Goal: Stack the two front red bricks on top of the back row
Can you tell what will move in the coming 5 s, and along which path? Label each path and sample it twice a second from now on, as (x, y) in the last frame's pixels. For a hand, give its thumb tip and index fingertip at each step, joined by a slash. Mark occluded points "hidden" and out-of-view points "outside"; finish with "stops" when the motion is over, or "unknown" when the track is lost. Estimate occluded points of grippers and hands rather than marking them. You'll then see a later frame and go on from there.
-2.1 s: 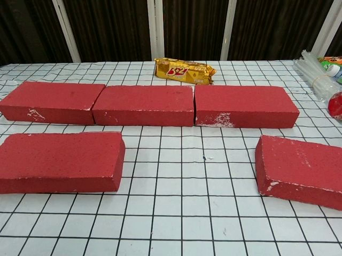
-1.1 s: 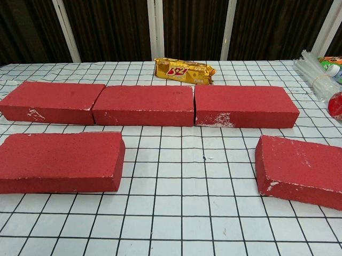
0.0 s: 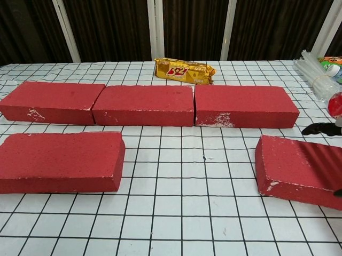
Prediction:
red brick with chipped corner: (321, 173) (321, 173) (322, 170) (322, 165) (306, 116) (240, 54) (209, 69) (197, 82) (192, 86) (189, 88) (189, 89)
right robot hand: (333, 194)/(302, 133) (319, 191)/(292, 133) (321, 192)/(297, 137) (319, 186)/(299, 130) (298, 135)/(282, 80) (225, 72)/(208, 20) (195, 82)/(186, 41) (183, 93)/(176, 54) (179, 97)/(173, 59) (177, 97)/(171, 58) (184, 87)/(177, 46)

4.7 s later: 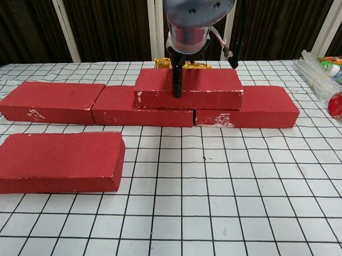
right robot hand: (177, 97)/(170, 58) (189, 80)/(182, 38) (223, 62)/(220, 19) outside outside outside outside outside outside outside outside
left robot hand: outside outside outside outside outside (0, 173)/(26, 110) (10, 187)/(55, 123) (35, 183)/(72, 125) (40, 183)/(74, 126) (42, 180)/(75, 124) (42, 178)/(73, 125)

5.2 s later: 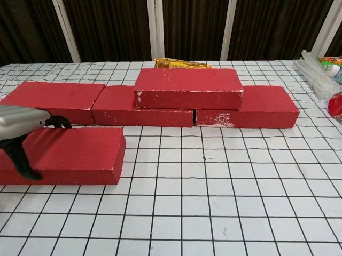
red brick: (54, 155) (57, 152) (55, 108) (60, 80) (67, 76) (62, 75) (63, 74) (72, 81) (78, 83) (80, 85) (81, 86)
left robot hand: (41, 178)/(71, 127) (43, 174)/(73, 124) (30, 127)/(68, 82) (40, 93)/(73, 57) (51, 87)/(80, 55) (48, 85)/(76, 54) (50, 85)/(76, 54) (60, 92)/(85, 59) (67, 95)/(90, 62) (69, 97)/(93, 65) (68, 98)/(94, 66)

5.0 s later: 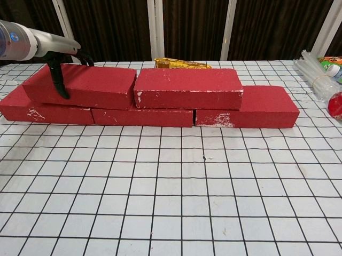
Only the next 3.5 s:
left robot hand: (68, 98)/(94, 66) (70, 100)/(94, 68) (73, 101)/(96, 69) (75, 102)/(97, 68) (73, 101)/(96, 67) (52, 86)/(77, 44) outside outside

